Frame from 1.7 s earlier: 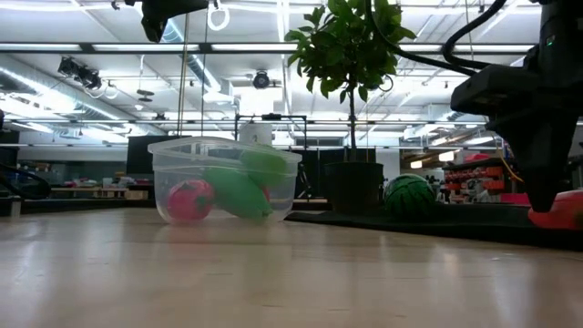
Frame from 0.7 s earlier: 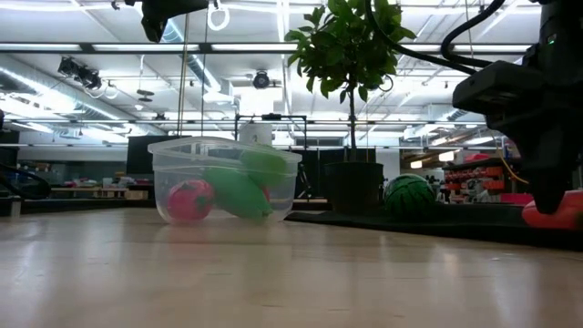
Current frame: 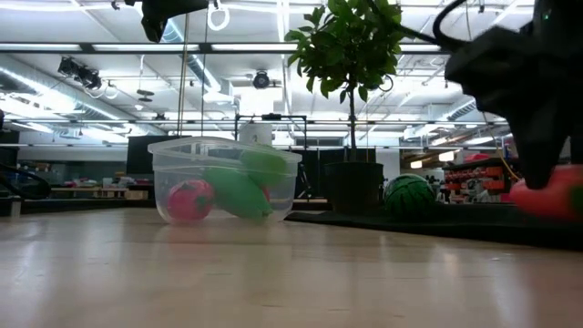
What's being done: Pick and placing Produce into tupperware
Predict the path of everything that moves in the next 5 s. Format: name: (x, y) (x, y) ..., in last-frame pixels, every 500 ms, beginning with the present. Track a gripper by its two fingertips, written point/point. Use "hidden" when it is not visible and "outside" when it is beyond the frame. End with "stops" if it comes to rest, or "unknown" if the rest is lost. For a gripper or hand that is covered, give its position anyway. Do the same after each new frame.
orange toy carrot: (556, 193) (453, 145) (350, 97) (257, 63) (212, 80) (213, 109) (217, 133) (207, 149) (197, 165) stops
robot's right gripper: (536, 191)/outside (381, 70)/(410, 93) (290, 44)/(309, 67) (251, 55)/(269, 80) (205, 67)/(224, 95) (208, 96)/(229, 117) (211, 110)/(233, 129) (208, 108)/(235, 131) (214, 99)/(240, 123) (304, 96)/(328, 109) (424, 107)/(446, 110)

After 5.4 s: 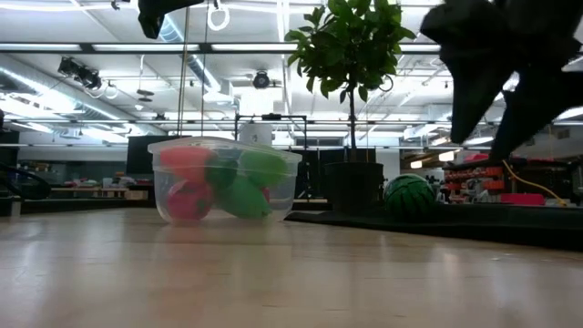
green striped toy watermelon: (409, 198) (408, 198) (407, 198) (405, 198) (396, 198) (390, 198) (387, 198) (384, 198) (384, 198) (369, 183) (333, 120)
robot's right gripper: (453, 144)/(493, 159) (404, 125)/(441, 144) (385, 149)/(426, 166) (379, 172)/(423, 185) (374, 187)/(419, 197) (362, 197)/(408, 206) (359, 196)/(402, 205) (362, 196)/(397, 204) (362, 196)/(397, 204) (349, 183)/(383, 194) (316, 117)/(348, 134)

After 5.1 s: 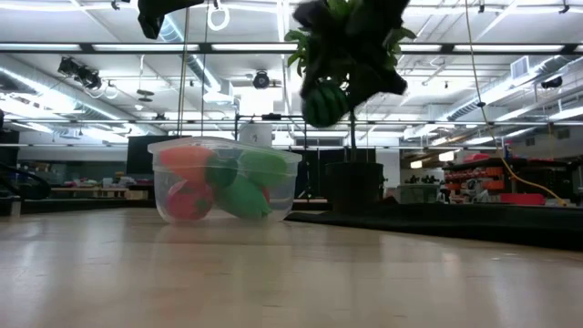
green striped toy watermelon: (324, 105) (297, 106) (269, 107) (251, 108) (245, 124) (235, 143) (230, 150) stops
robot's right gripper: (304, 99)/(336, 120) (254, 72)/(285, 104) (236, 95)/(267, 125) (237, 96)/(264, 118) (226, 124)/(254, 141) (223, 125)/(253, 146) (223, 117)/(254, 141) (304, 44)/(306, 47) outside outside outside

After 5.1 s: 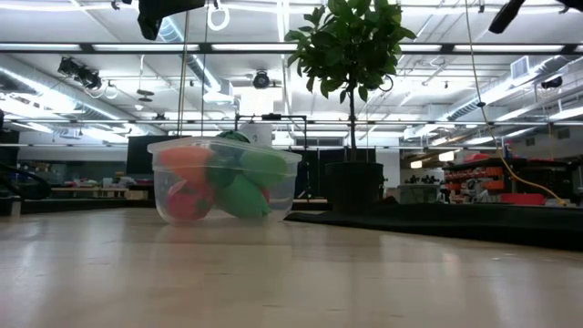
robot's left gripper: (205, 3)/outside (205, 4)/outside (205, 9)/outside (204, 12)/outside (204, 12)/outside outside outside outside (154, 12)/outside (157, 69)/(155, 65) (156, 75)/(156, 75)
robot's right gripper: outside outside (467, 10)/(467, 10) (458, 36)/(458, 36) (461, 67)/(461, 67) (452, 80)/(452, 81) (449, 82)/(449, 83) (445, 87)/(445, 87) (445, 88)/(445, 88) (445, 92)/(445, 92) (445, 93)/(445, 93)

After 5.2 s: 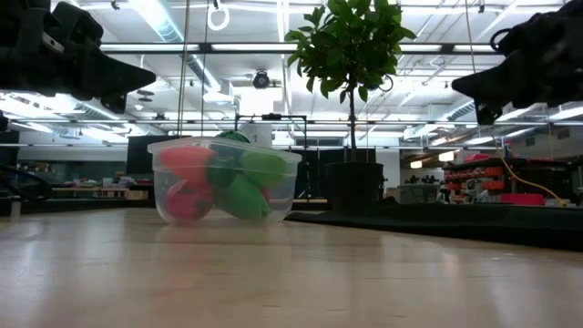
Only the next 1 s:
robot's right gripper: (449, 90)/(449, 90) (459, 79)/(459, 79) (455, 78)/(454, 79)

